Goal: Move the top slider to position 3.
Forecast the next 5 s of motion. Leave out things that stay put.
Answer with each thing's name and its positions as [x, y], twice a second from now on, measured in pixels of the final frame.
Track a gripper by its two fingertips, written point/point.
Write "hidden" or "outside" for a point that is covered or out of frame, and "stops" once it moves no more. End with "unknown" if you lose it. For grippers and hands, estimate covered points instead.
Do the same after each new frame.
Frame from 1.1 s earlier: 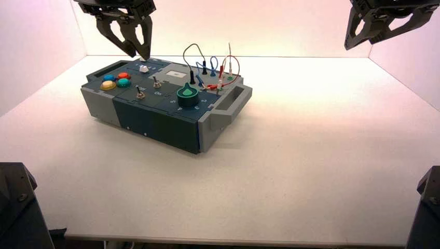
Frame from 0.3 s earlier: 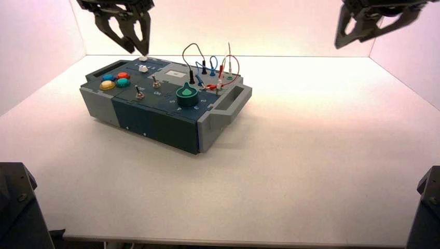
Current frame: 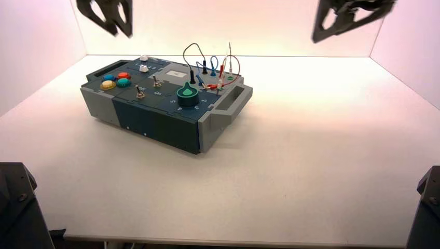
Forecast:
white slider knob: [144, 58] [144, 58] [144, 58] [144, 58] [145, 58] [147, 59] [150, 59] stops
left gripper: [115, 36]/[129, 37] [121, 28]/[132, 30] [127, 41]/[130, 41] [135, 55]/[137, 54] [141, 58]/[144, 57] [143, 58]/[146, 57] [146, 59]/[150, 57] [148, 59]/[151, 58] outside outside outside
right gripper: [314, 43]/[317, 42] [306, 36]/[308, 36] [311, 21]/[313, 21] stops

